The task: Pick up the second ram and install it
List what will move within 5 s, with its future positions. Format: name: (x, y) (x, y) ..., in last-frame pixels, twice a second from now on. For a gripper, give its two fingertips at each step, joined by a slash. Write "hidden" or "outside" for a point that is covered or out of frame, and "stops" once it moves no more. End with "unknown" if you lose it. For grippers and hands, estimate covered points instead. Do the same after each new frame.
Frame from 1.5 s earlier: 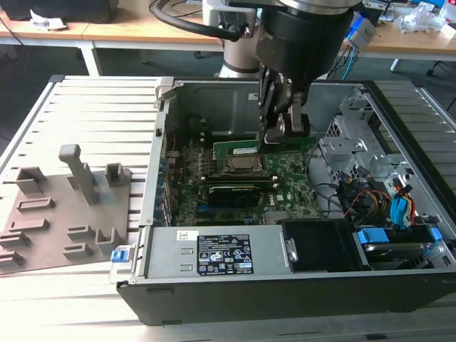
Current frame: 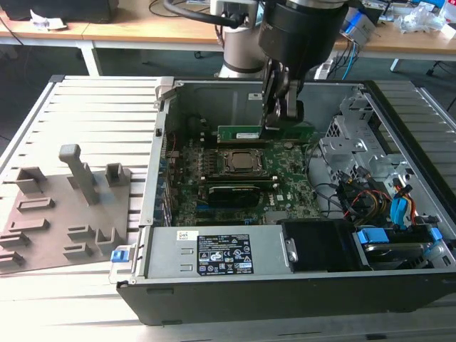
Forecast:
green RAM stick: (266, 134) (268, 135) (271, 137) (272, 138) (273, 139) (273, 139) (272, 141) (271, 144) (270, 146) (269, 149) (269, 150)
gripper: (265, 135)/(266, 137) (268, 134)/(269, 136) (271, 137)/(271, 139) (272, 141)/(272, 143) (272, 141)/(272, 143) (272, 141)/(272, 143) (271, 142)/(272, 144) (270, 146)/(271, 148) (270, 149)/(270, 151) (269, 152)/(269, 154) (268, 155)/(269, 157)

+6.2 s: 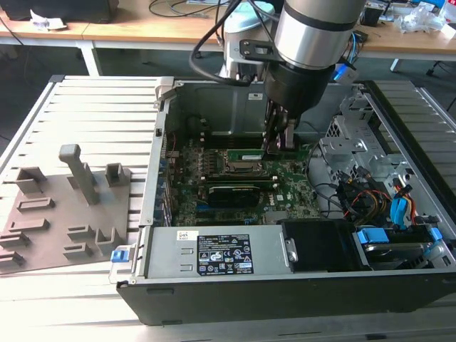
green RAM stick: (268, 155) (267, 154) (265, 153) (264, 152) (263, 152) (262, 153) (261, 155) (261, 156) (259, 156) (253, 158) (249, 162)
gripper: (268, 158)/(268, 160) (267, 161)/(267, 163) (264, 156)/(265, 158) (264, 154)/(264, 156) (263, 155)/(263, 156) (263, 156)/(263, 158) (262, 158)/(262, 160) (261, 160)/(262, 162) (259, 160)/(260, 162) (252, 162)/(252, 163) (248, 167)/(248, 168)

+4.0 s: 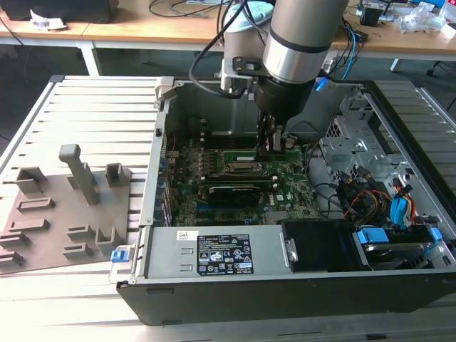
green RAM stick: (259, 156) (253, 158) (249, 162) (245, 166) (244, 168) (243, 170) (242, 172) (241, 174) stops
gripper: (259, 160)/(260, 162) (252, 162)/(252, 163) (248, 167)/(248, 168) (245, 170)/(245, 172) (242, 173)/(242, 175) (241, 174)/(241, 176) (240, 177)/(240, 179) stops

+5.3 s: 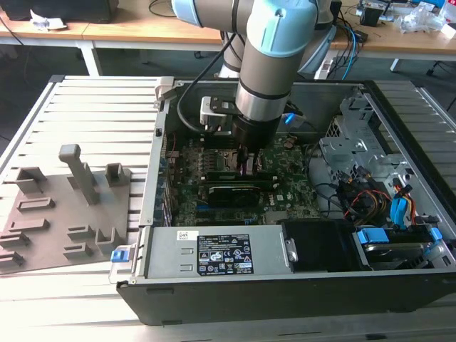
gripper: (240, 180)/(240, 182) (240, 178)/(240, 183) (241, 168)/(241, 172) (242, 159)/(242, 159) (242, 156)/(242, 156) (242, 156)/(242, 156) (249, 156)/(249, 156) (264, 161)/(264, 161) (269, 169)/(269, 169) (268, 175)/(268, 175) (262, 171)/(262, 172)

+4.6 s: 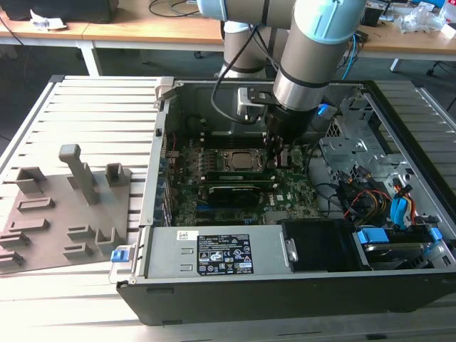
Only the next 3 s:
gripper: (268, 174)/(268, 174) (260, 172)/(260, 172) (237, 174)/(237, 174) (225, 174)/(225, 174) (224, 175)/(224, 175) (228, 172)/(228, 172) (235, 167)/(235, 167)

